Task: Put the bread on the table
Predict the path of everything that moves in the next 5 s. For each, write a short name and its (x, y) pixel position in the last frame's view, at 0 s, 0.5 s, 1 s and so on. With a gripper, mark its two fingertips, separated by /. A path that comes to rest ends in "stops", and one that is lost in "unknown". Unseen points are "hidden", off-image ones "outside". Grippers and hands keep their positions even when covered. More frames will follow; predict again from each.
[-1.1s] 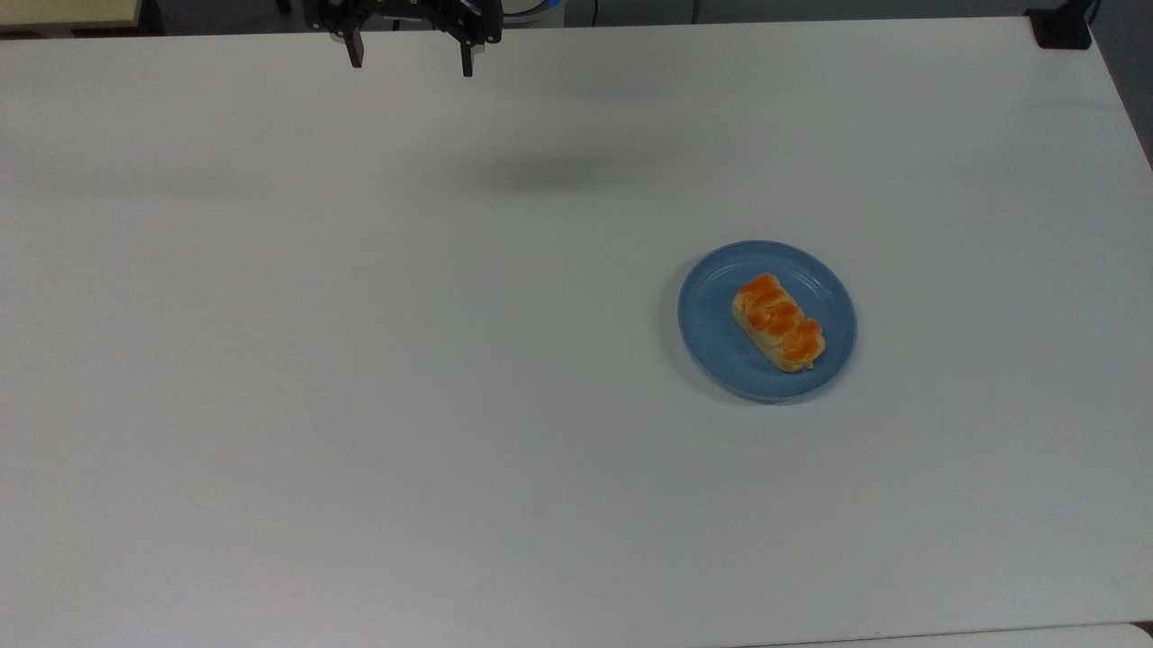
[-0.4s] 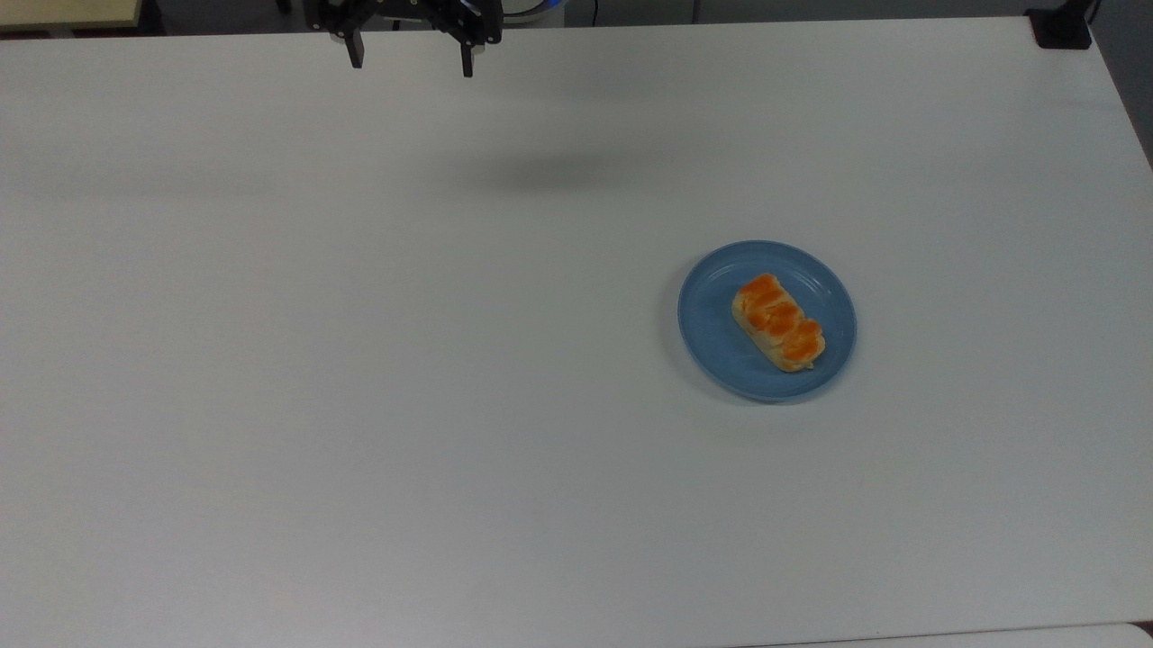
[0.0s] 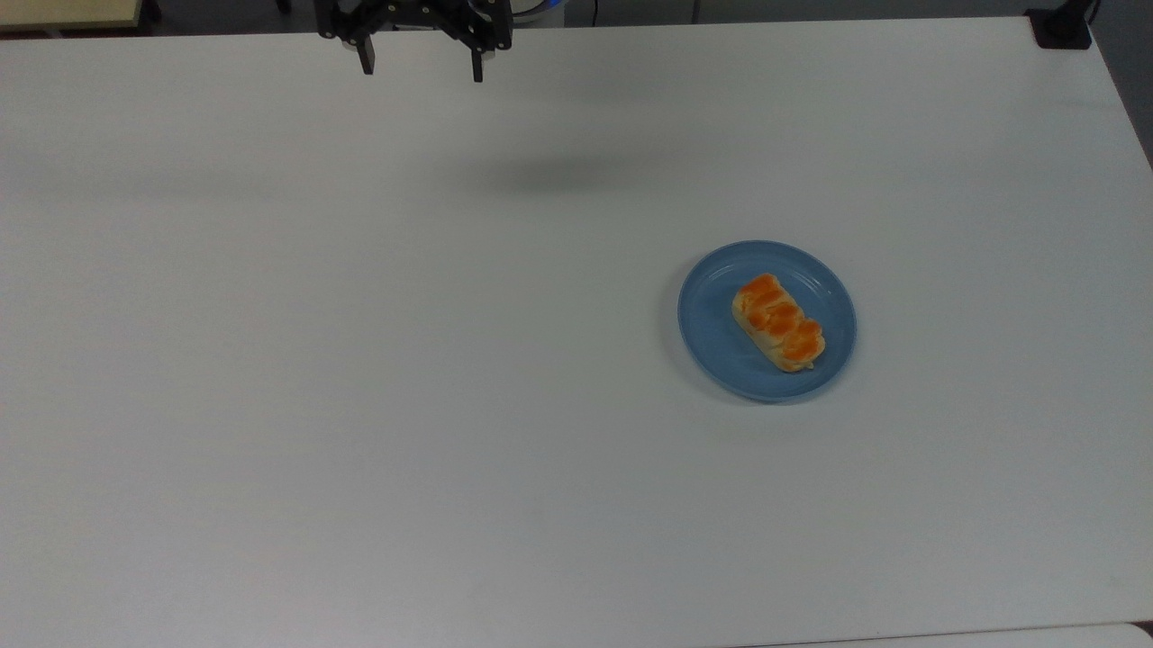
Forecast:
toasted bread loaf: (778, 324) (778, 324) (778, 324) (778, 324) (778, 324) (761, 331) (697, 344) (550, 370) (519, 371) stops
gripper: (373, 68)/(475, 75) (511, 140)/(605, 135) (666, 225)/(747, 214) (726, 296)/(801, 279) (745, 323)/(816, 303) (771, 330)/(803, 321) (685, 345)/(721, 341) (500, 370)/(538, 374) (478, 366)/(559, 375) (431, 231)/(525, 241) (374, 89)/(477, 105)

